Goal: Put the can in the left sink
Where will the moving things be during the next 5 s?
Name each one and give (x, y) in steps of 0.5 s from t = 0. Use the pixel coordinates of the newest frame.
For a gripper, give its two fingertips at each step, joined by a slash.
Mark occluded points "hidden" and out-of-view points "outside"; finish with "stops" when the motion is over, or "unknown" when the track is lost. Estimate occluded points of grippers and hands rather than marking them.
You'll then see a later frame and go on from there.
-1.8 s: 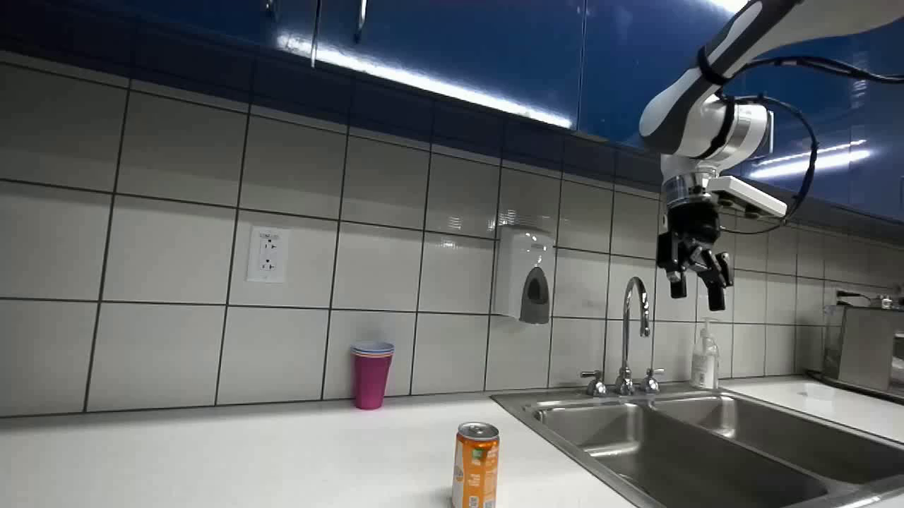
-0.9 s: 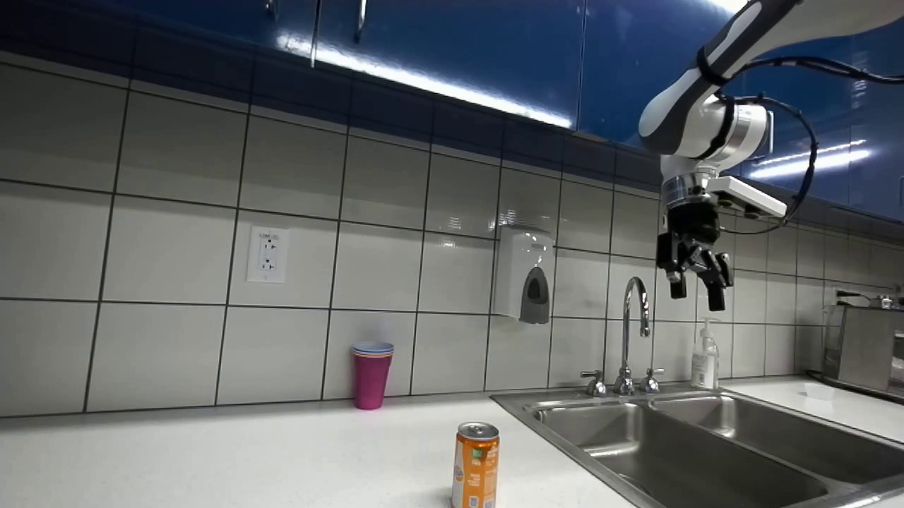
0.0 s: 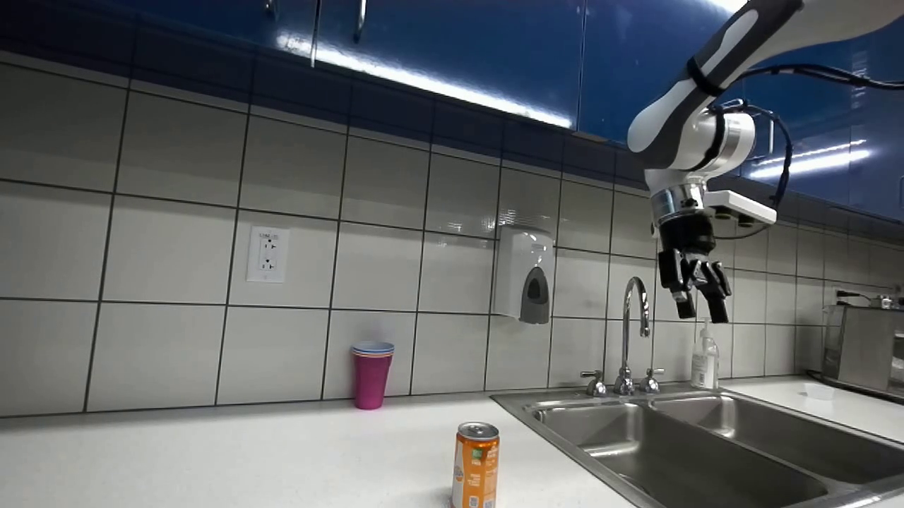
gripper: (718, 323)/(691, 318) (728, 349)/(711, 353) (705, 378)/(701, 392) (667, 405)/(680, 425) (617, 392)/(642, 414) (585, 391)/(617, 413) (554, 398)/(587, 422) (530, 420)/(558, 445) (510, 422)/(527, 448) (491, 429)/(493, 454) (485, 447)/(484, 466)

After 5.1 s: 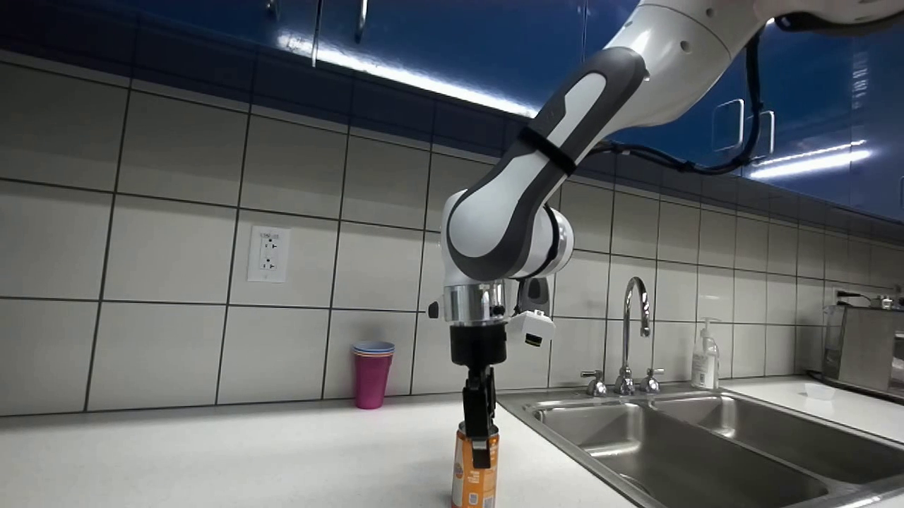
orange can: (476, 470) (483, 470) (495, 461) (512, 429) (533, 411) (556, 403) (577, 395) (598, 391) (621, 392) (646, 406) (665, 417)
gripper: (485, 447)/(484, 465) (489, 446)/(487, 464) (505, 439)/(505, 457) (520, 410)/(522, 425) (544, 387)/(546, 400) (569, 385)/(568, 395) (588, 381)/(585, 390) (609, 378)/(603, 386) (635, 378)/(624, 385) (660, 392)/(645, 397) (681, 407)/(663, 410)

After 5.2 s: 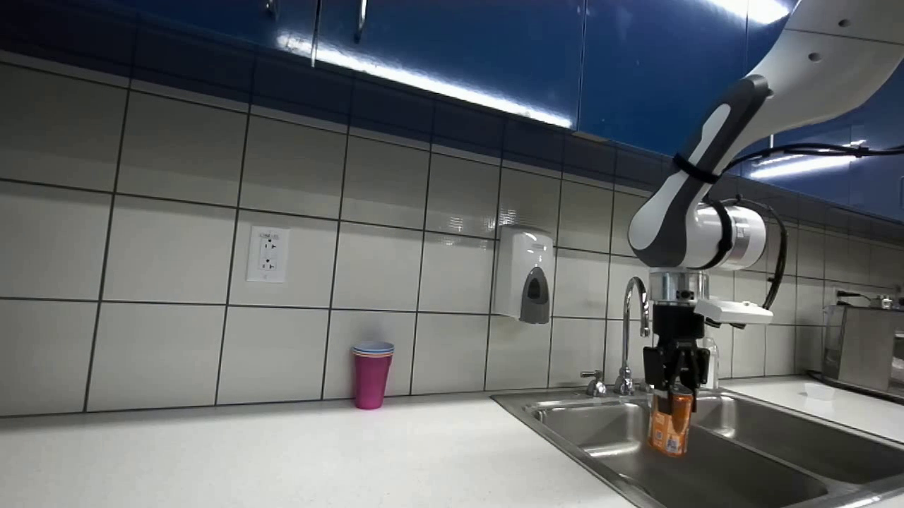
orange can: (671, 421) (682, 435) (690, 451) (692, 471) (690, 487) (688, 501) (685, 504) (674, 497) stops
gripper: (687, 410)/(667, 414) (699, 423)/(678, 426) (708, 440)/(685, 443) (708, 459)/(685, 463) (704, 472)/(681, 477) (702, 489)/(680, 494) (699, 494)/(677, 499) (682, 485)/(661, 490) (682, 485)/(661, 490) (688, 480)/(656, 487) (679, 467)/(648, 474)

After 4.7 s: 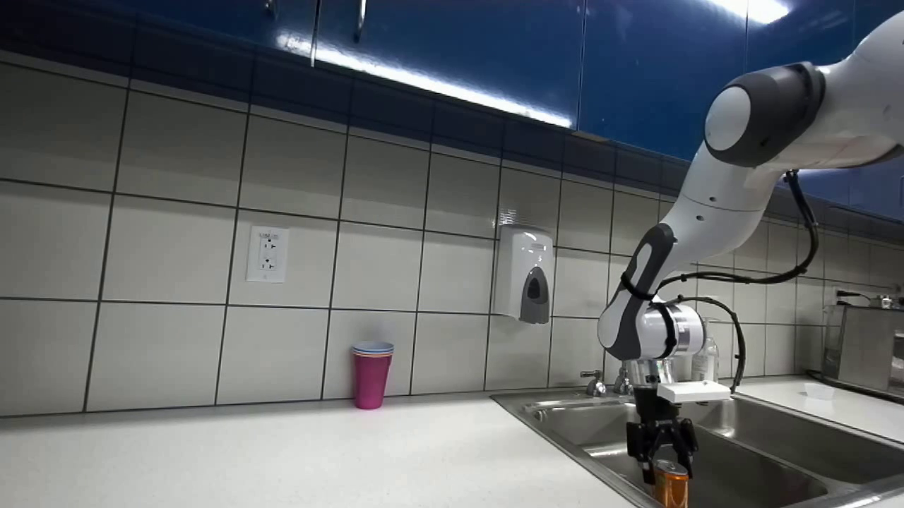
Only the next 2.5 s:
gripper: (685, 477)/(653, 484) (675, 454)/(645, 461) (670, 430)/(641, 436) (663, 417)/(639, 425) (675, 416)/(660, 428) (728, 439)/(729, 459)

